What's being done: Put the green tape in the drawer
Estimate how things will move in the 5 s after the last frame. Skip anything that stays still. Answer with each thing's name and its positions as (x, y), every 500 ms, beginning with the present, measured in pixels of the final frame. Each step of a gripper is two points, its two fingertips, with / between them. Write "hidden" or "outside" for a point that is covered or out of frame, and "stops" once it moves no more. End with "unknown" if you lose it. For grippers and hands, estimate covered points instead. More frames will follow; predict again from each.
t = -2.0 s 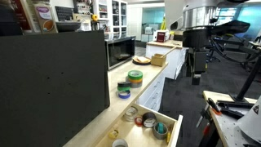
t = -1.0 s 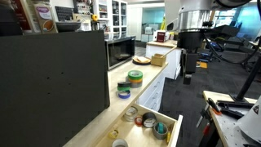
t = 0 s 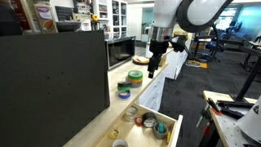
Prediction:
gripper: (155, 69)/(150, 77) (148, 66)/(142, 73) (144, 65)/(137, 71) (144, 65)/(137, 71) (144, 66)/(136, 72) (140, 68)/(132, 72) (138, 68)/(129, 72) (137, 70)/(129, 74) (136, 73)/(128, 76) (136, 74)/(129, 78) (135, 76)/(131, 78)

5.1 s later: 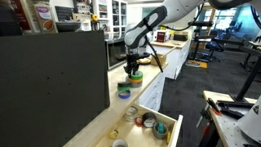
green tape roll: (135, 75) (136, 72) (136, 66) (138, 64) (142, 64) (146, 71) (147, 81) (146, 92) (147, 99) (148, 109) (143, 119)
gripper: (134, 76)/(131, 78) (133, 76)/(131, 77) (133, 69)/(131, 70) (134, 63)/(132, 64) (138, 66)/(136, 67) (143, 74)/(141, 76) (144, 84)/(142, 86) (144, 96)/(142, 98) (145, 103)/(143, 105) (146, 114)/(145, 117) (142, 124)/(141, 128)

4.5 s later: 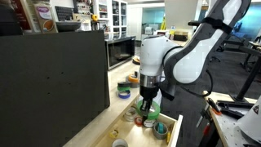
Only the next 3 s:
green tape roll: (148, 109) (143, 120) (137, 131) (133, 134) (131, 136) stops
gripper: (146, 114)/(145, 118) (142, 125)/(140, 128) (134, 135)/(133, 138) (127, 135)/(124, 141) (128, 122)/(121, 133) (136, 107)/(128, 118) (144, 92)/(137, 102)

